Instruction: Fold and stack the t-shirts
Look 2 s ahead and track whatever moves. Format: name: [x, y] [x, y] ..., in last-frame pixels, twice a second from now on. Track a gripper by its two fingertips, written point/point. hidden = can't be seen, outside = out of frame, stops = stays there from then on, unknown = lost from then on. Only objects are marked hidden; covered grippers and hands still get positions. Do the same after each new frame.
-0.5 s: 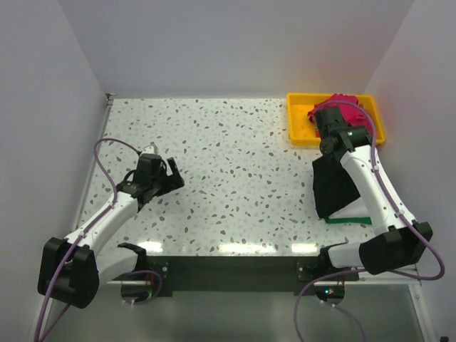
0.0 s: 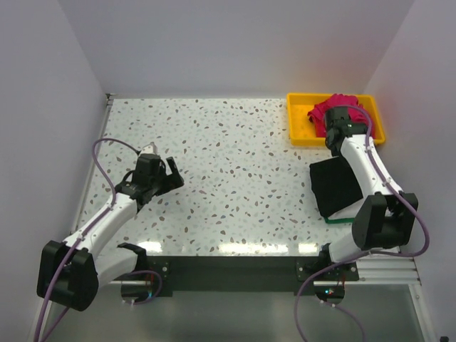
robot's left gripper: [160, 188]/[182, 180] [159, 188]/[181, 179] [157, 188]/[180, 179] [157, 183]/[179, 174] [150, 174]/[173, 164]
robot's right gripper: [366, 164]/[368, 162] [369, 166]/[384, 158] [363, 157]/[392, 150] [334, 130]/[360, 140] [292, 163]/[309, 169]

